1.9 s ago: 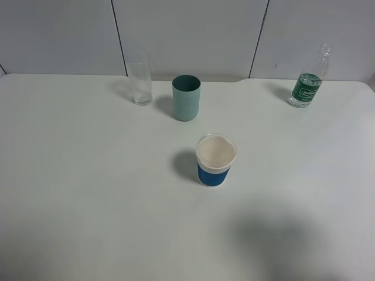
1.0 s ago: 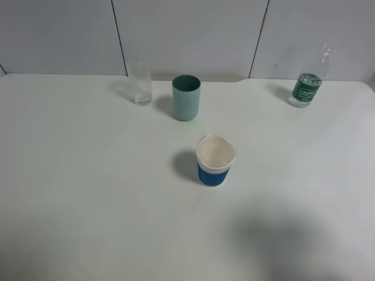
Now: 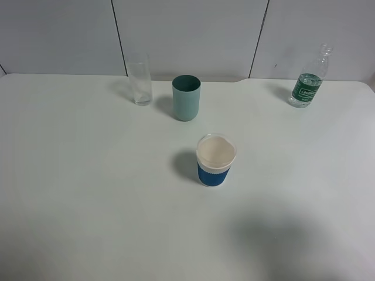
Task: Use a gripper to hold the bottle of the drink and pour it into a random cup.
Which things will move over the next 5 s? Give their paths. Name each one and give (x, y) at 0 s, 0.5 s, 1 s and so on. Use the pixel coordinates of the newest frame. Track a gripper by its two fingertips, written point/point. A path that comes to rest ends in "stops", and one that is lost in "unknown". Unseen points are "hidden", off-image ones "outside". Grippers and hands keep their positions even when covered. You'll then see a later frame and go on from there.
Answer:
black robot gripper: outside outside outside outside outside (308, 104)/(322, 88) (296, 105)/(310, 92) (287, 108)/(298, 98) (296, 103)/(307, 92) (302, 103)/(314, 90) (308, 108)/(317, 97)

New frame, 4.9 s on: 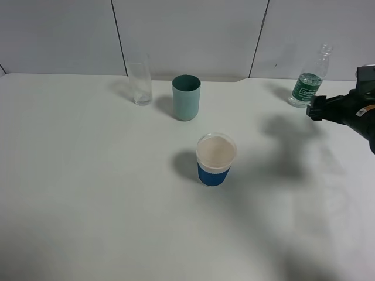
clear plastic bottle with green label: (310, 80) (310, 80) (310, 80) (310, 80) (311, 80) (312, 79) (311, 78) (312, 77) (313, 77) (316, 70) (306, 53)
black robot gripper: (307, 109)/(316, 98) (310, 100)/(320, 91) (307, 101)/(319, 95) (303, 101)/(318, 96) (299, 97)/(316, 90) (295, 92)/(314, 85) (293, 88)/(311, 83) (293, 87)/(311, 81) (295, 86)/(312, 81) (296, 79)/(314, 74) (287, 65)/(305, 60)

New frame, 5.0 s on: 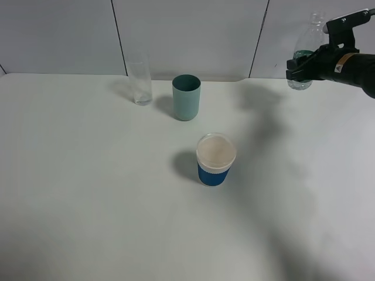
clear plastic bottle with green label: (307, 53) (298, 51) (274, 54) (262, 62) (242, 73) (228, 81) (222, 74) (217, 74) (212, 66) (213, 75) (215, 87)
black robot gripper: (288, 66)/(306, 60) (279, 65)/(298, 58) (258, 69)/(276, 61) (247, 78)/(265, 69) (232, 89)/(248, 76) (222, 97)/(236, 82) (217, 90)/(231, 73) (214, 90)/(227, 70) (205, 83)/(221, 63) (208, 91)/(214, 69) (212, 101)/(207, 76)

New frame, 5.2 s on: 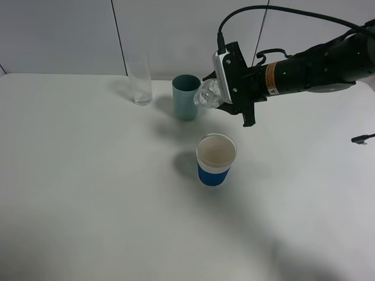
clear plastic bottle with green label: (216, 92) (211, 92) (208, 95) (208, 98) (210, 100) stops
black robot gripper: (214, 105)/(204, 79) (211, 107)/(199, 78) (216, 104)/(193, 81) (220, 97)/(192, 84) (222, 93)/(195, 87) (223, 89)/(196, 88) (223, 87)/(196, 88) (222, 85)/(196, 87) (220, 84)/(194, 88) stops

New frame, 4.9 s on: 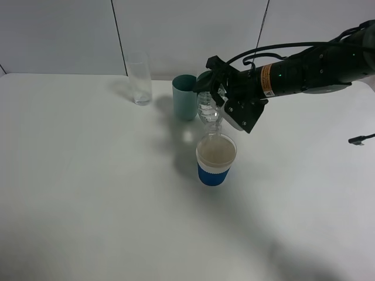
clear plastic bottle with green label: (210, 101) (207, 102) (207, 102) (206, 100) (206, 99) (206, 100) (204, 101) (202, 100) (204, 99) (202, 98) (202, 96)
black robot gripper: (220, 84)/(193, 90) (217, 84)/(191, 91) (216, 84)/(190, 91) (216, 80)/(190, 88) (216, 79)/(190, 87) (215, 79)/(189, 88) (212, 79)/(186, 89) (210, 78)/(185, 89) (211, 77)/(187, 89) (209, 76)/(185, 89) (207, 74)/(183, 88)

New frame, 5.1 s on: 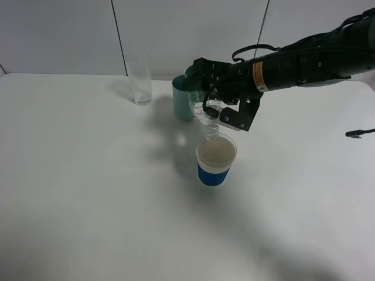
clear plastic bottle with green label: (202, 95) (200, 95) (199, 95) (198, 95) (199, 93) (198, 93) (195, 86) (191, 79) (205, 53) (222, 36) (236, 45)
black robot gripper: (207, 73)/(183, 87) (205, 73)/(181, 89) (203, 73)/(179, 91) (203, 74)/(178, 92) (203, 71)/(178, 90) (203, 72)/(178, 89) (202, 79)/(178, 77) (201, 86)/(177, 64) (199, 72)/(202, 46) (203, 55)/(224, 46) (216, 61)/(237, 54)

